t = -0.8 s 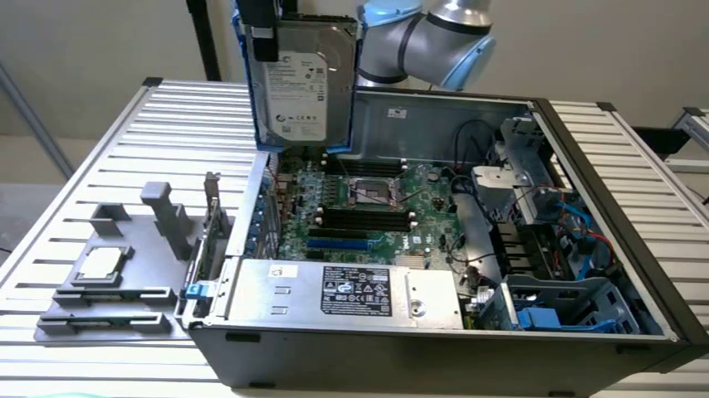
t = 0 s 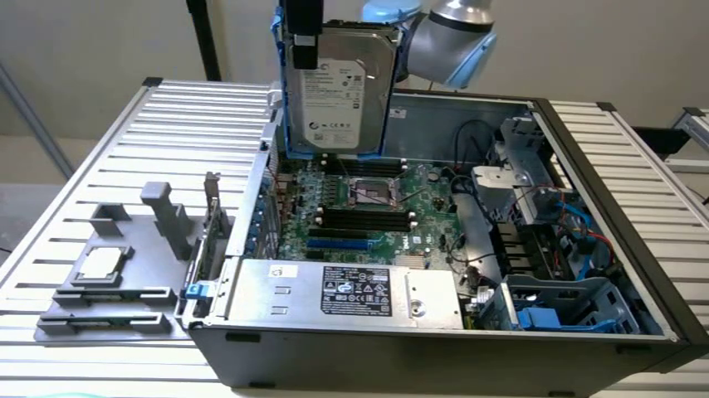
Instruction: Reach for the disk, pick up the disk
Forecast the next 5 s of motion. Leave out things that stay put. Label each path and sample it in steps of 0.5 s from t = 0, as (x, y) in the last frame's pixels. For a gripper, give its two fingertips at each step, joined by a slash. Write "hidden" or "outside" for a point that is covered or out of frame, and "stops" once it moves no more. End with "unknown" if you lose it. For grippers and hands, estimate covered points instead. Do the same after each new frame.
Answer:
hard disk in blue caddy: (337, 90) (363, 95) (388, 101) (413, 106) (438, 112) (460, 118) (480, 124) (501, 125) (525, 123) (554, 124) (585, 128)
robot gripper: (305, 66)/(307, 55) (330, 72)/(331, 60) (357, 77)/(356, 65) (383, 83)/(381, 70) (409, 89)/(406, 76) (432, 97)/(428, 83) (454, 105)/(449, 91) (475, 107)/(469, 93) (499, 102)/(492, 88) (531, 101)/(522, 87) (567, 107)/(557, 93)

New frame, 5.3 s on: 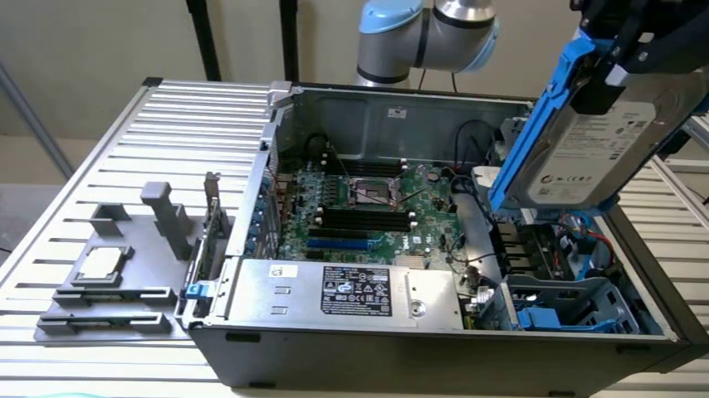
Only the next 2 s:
hard disk in blue caddy: (604, 130) (621, 139) (633, 150) (638, 163) (640, 170)
robot gripper: (589, 112)/(578, 97) (618, 121)/(605, 106) (637, 133)/(623, 118) (641, 149)/(628, 133) (644, 158)/(630, 142)

